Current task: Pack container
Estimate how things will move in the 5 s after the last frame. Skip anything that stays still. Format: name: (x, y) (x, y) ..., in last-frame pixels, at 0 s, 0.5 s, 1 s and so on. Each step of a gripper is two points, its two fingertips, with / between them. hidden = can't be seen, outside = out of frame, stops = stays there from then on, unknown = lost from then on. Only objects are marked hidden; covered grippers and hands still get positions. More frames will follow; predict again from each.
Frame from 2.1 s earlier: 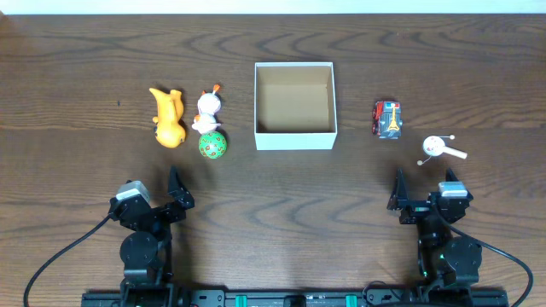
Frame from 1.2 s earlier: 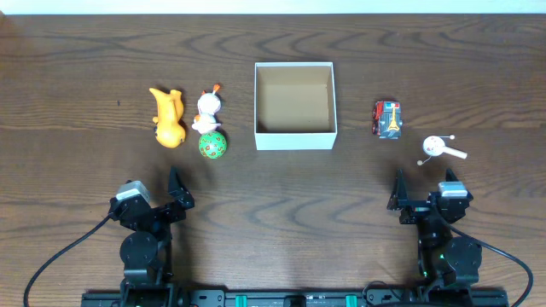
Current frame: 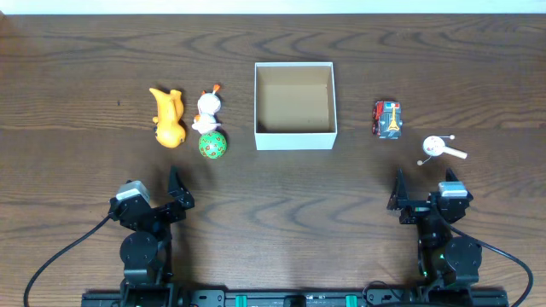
robot's left gripper: (133, 183)/(173, 169) (133, 183)/(173, 169) (133, 183)/(173, 169) (133, 183)/(173, 169) (133, 183)/(173, 169) (133, 183)/(173, 169) (133, 183)/(173, 169) (133, 183)/(173, 169) (133, 183)/(173, 169) (129, 181)/(169, 166) (121, 172)/(162, 150)

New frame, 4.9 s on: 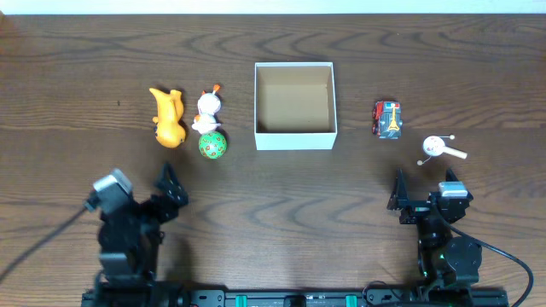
yellow rubber animal toy: (169, 119) (169, 119) (169, 119) (169, 119) (170, 119) (170, 100) (174, 74) (184, 51) (165, 99) (165, 115) (166, 115)
robot's left gripper: (129, 184)/(167, 163) (121, 107)/(166, 91) (133, 96)/(163, 86) (154, 108)/(156, 108) (143, 120)/(178, 109) (176, 124)/(177, 124) (158, 57)/(160, 57) (180, 65)/(181, 65) (165, 111)/(167, 111) (157, 125)/(159, 124) (159, 125)/(160, 124)

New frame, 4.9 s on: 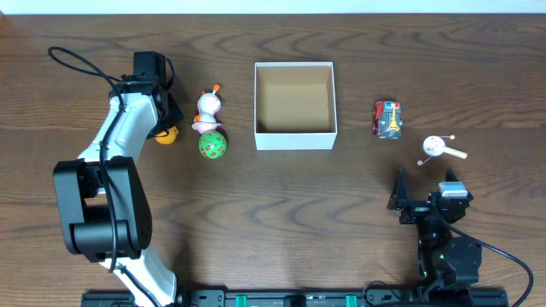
yellow rubber animal toy: (164, 115) (176, 114) (179, 119) stops
robot's left gripper: (158, 125)/(159, 124) (174, 122)/(176, 121) (171, 127)/(188, 122) (162, 130)/(197, 119) stops
robot's right gripper: (399, 170)/(445, 170) (399, 170)/(445, 170) (399, 170)/(445, 170) (399, 170)/(445, 170) (399, 170)/(445, 170) (399, 170)/(445, 170) (399, 170)/(445, 170) (402, 170)/(448, 172) (410, 124)/(458, 129) (407, 59)/(454, 62) (403, 54)/(447, 61)

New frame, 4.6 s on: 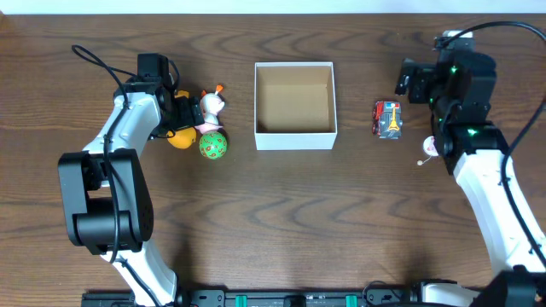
robot's right gripper: (402, 62)/(448, 64) (403, 61)/(445, 70) (390, 99)/(428, 109) (386, 101)/(422, 112) (383, 97)/(418, 102) (380, 105)/(415, 106) (365, 113)/(402, 111) (368, 81)/(407, 79) (407, 82)/(448, 85) (400, 89)/(440, 90) (388, 99)/(427, 97)

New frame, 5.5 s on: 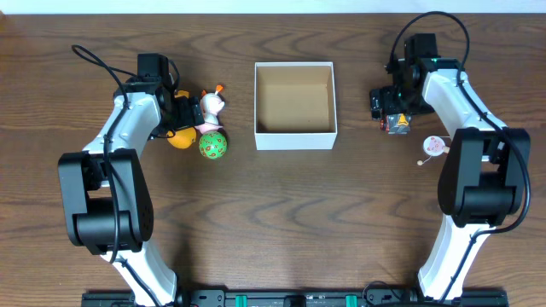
red and grey toy truck: (395, 115) (394, 117) (392, 114) (385, 103) (349, 58) (327, 52) (314, 71) (308, 89) (311, 95) stops
robot's right gripper: (373, 111)/(409, 108) (378, 111)/(404, 109) (380, 110)/(401, 109) (379, 97)/(399, 96) (338, 37)/(361, 33) (293, 44)/(315, 41) (295, 60)/(318, 59) (296, 79)/(318, 79) (300, 85)/(321, 85) stops

